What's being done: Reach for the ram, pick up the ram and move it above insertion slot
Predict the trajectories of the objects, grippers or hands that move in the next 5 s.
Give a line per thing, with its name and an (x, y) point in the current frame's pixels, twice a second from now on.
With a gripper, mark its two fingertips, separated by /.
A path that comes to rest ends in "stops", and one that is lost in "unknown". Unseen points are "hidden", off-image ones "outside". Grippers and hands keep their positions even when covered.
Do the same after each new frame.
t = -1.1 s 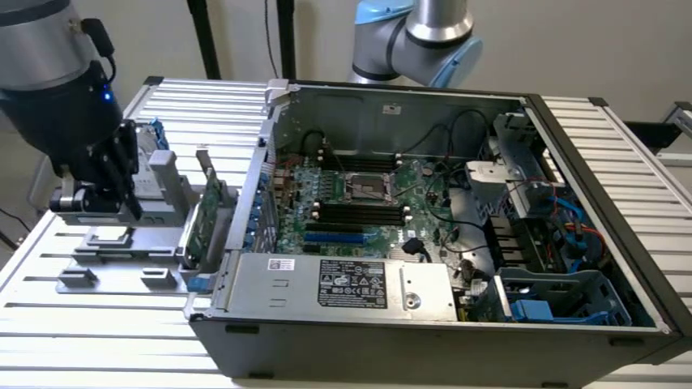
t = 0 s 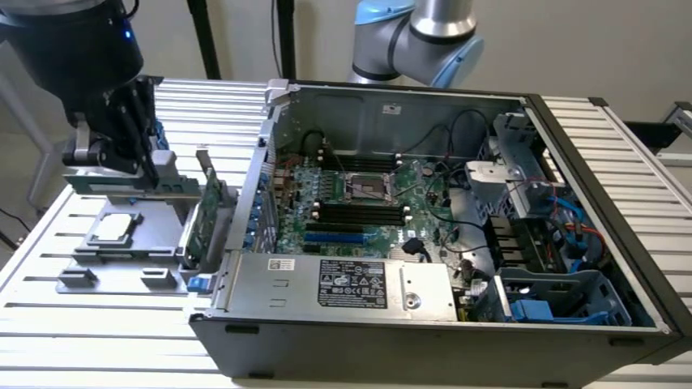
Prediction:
green RAM stick: (133, 186) (138, 170) (144, 161) (155, 156) (168, 153) (186, 151) (203, 148) (221, 145) (239, 142) (257, 139) (274, 134)
gripper: (158, 186)/(157, 188) (163, 168)/(162, 170) (170, 158)/(169, 160) (180, 153)/(179, 155) (194, 150)/(193, 151) (211, 147)/(211, 149) (229, 145)/(228, 147) (246, 143)/(246, 145) (264, 140)/(264, 142) (281, 137)/(281, 139) (297, 134)/(297, 135)

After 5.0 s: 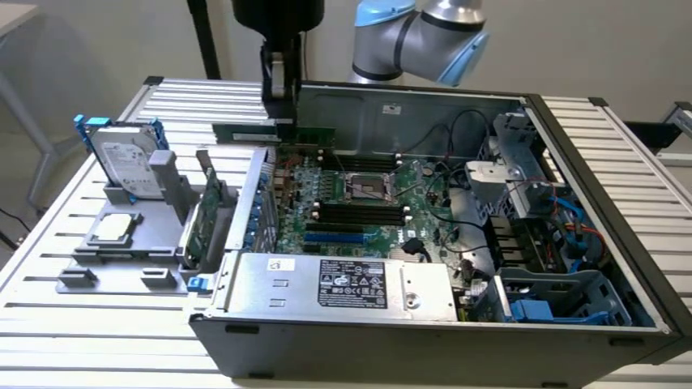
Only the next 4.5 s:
green RAM stick: (274, 134) (288, 131) (301, 127) (315, 123) (329, 124) (343, 125) (352, 126) (357, 126) (362, 126) (365, 126)
gripper: (297, 134)/(297, 135) (311, 129)/(311, 131) (323, 125)/(323, 126) (335, 122)/(335, 123) (350, 122)/(350, 124) (363, 124)/(363, 125) (373, 125)/(374, 127) (381, 127)/(381, 129) stops

